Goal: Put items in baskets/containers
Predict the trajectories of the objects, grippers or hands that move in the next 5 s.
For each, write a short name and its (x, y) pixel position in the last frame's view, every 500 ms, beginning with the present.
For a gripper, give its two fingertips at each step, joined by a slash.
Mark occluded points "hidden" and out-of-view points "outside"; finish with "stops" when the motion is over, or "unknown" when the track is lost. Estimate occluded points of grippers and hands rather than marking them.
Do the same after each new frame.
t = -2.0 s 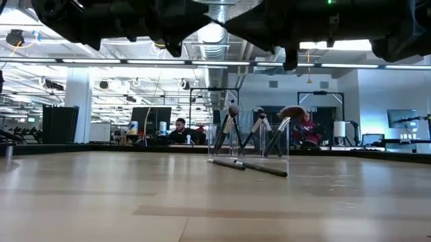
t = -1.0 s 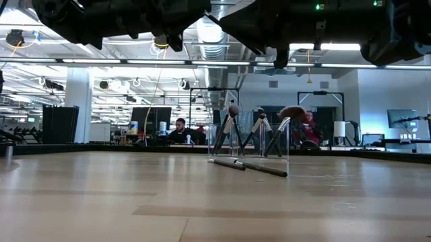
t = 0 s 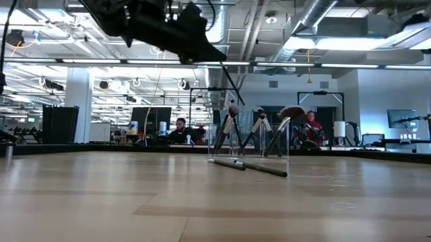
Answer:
thin black makeup brush: (231, 80) (233, 102) (235, 124) (236, 128) stops
thin black makeup brush: (261, 169) (261, 169) (261, 169) (261, 169) (265, 169) (268, 170) (277, 169) (285, 161) (281, 124) (244, 59) (233, 40)
robot's left gripper: (224, 58)/(225, 58) (234, 94)/(235, 94) (232, 71)/(235, 70) (191, 50)/(191, 46) (178, 73)/(177, 69) (178, 71)/(178, 67) (179, 70)/(179, 66) (179, 69)/(179, 65) (176, 65)/(170, 58) (200, 68)/(197, 60) (204, 40)/(200, 30)
robot's right gripper: outside (275, 0)/(286, 5) (250, 24)/(258, 32) (228, 118)/(238, 121) (240, 160)/(253, 160) (242, 143)/(255, 145) (246, 175)/(258, 176) (263, 189)/(266, 188) (249, 130)/(249, 130) (216, 56)/(216, 56) (203, 34)/(203, 35)

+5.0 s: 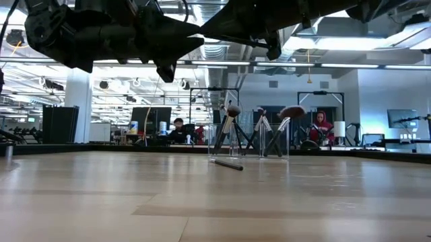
thin black makeup brush: (233, 40) (233, 39) (232, 40) (231, 39) (231, 36) (229, 43) (235, 62) (225, 95) (218, 101) (210, 115) (212, 128)
robot's left gripper: (204, 40)/(200, 30) (203, 35)/(201, 28) (202, 23)/(202, 22) (203, 28)/(200, 20) (204, 29)/(201, 21) (203, 25)/(202, 24) (217, 48)/(217, 48) (214, 80)/(214, 80) (211, 82)/(211, 82) (201, 85)/(202, 85) (203, 99)/(205, 99)
robot's right gripper: (203, 34)/(203, 35) (202, 34)/(203, 34) (201, 36)/(202, 37) (203, 35)/(204, 36) (203, 29)/(204, 29) (201, 31)/(204, 33) (244, 10)/(256, 12) (257, 10)/(269, 13) (256, 16)/(267, 18) (255, 17)/(266, 19) (223, 83)/(233, 87)

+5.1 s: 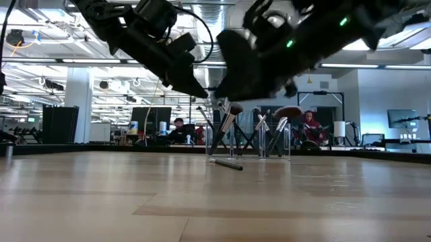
thin black makeup brush: (227, 165) (228, 164) (230, 158) (225, 133) (210, 116) (206, 114) (205, 112) (203, 111) (197, 129) (177, 158) (150, 168)
robot's left gripper: (203, 97)/(205, 97) (203, 93)/(206, 93) (208, 86)/(208, 84) (172, 120)/(167, 119) (181, 109)/(176, 107) (174, 117)/(168, 116) (179, 110)/(175, 109) (178, 110)/(175, 109) (177, 109)/(177, 109) (177, 110)/(177, 110) (148, 134)/(137, 133)
robot's right gripper: (217, 96)/(228, 99) (206, 165)/(219, 163) (214, 173)/(216, 173) (205, 135)/(206, 135) (184, 116)/(184, 116) (181, 112)/(181, 112) (180, 111)/(181, 111) (179, 108)/(179, 108) (178, 105)/(179, 106) (176, 99)/(181, 103) (152, 130)/(164, 137)

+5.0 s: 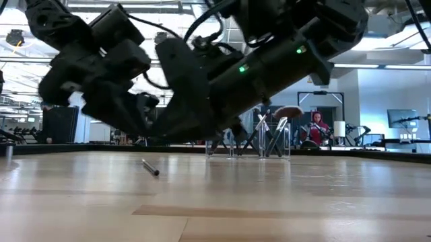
thin black makeup brush: (150, 168) (146, 168) (154, 165) (160, 165) (160, 165) (166, 163) (166, 163) (194, 108) (242, 60) (260, 77) (270, 108)
robot's left gripper: (148, 134)/(137, 133) (145, 148)/(127, 151) (150, 183)/(140, 184) (149, 165)/(148, 165) (149, 165)/(148, 165) (156, 162)/(155, 162) (159, 158)/(156, 159) (172, 70)/(168, 69) (150, 43)/(146, 41) (157, 34)/(155, 32) (164, 42)/(162, 40)
robot's right gripper: (152, 130)/(164, 137) (153, 109)/(168, 116) (164, 76)/(175, 83) (172, 139)/(183, 143) (171, 151)/(181, 153) (162, 164)/(170, 165) (170, 167)/(171, 167) (185, 131)/(186, 131) (251, 39)/(251, 39) (269, 71)/(269, 71) (267, 105)/(267, 105)

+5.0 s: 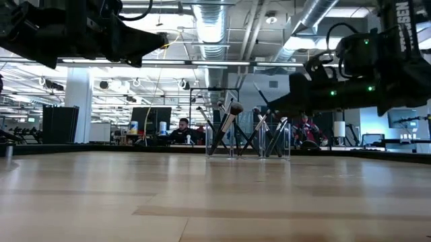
thin black makeup brush: (270, 108) (270, 122) (270, 129) stops
robot's left gripper: (164, 42)/(162, 40) (165, 44)/(163, 42) (165, 44)/(163, 42) (158, 41)/(158, 41) (121, 20)/(121, 20) (109, 37)/(109, 37) (104, 32)/(104, 32) (112, 48)/(112, 48) (111, 65)/(111, 64) (112, 79)/(112, 78) (112, 82)/(112, 81)
robot's right gripper: (267, 105)/(267, 105) (271, 119)/(271, 119) (269, 118)/(272, 119) (294, 38)/(296, 41) (358, 19)/(358, 19) (369, 24)/(368, 24) (354, 31)/(354, 31) (357, 41)/(357, 41) (347, 49)/(347, 49) stops

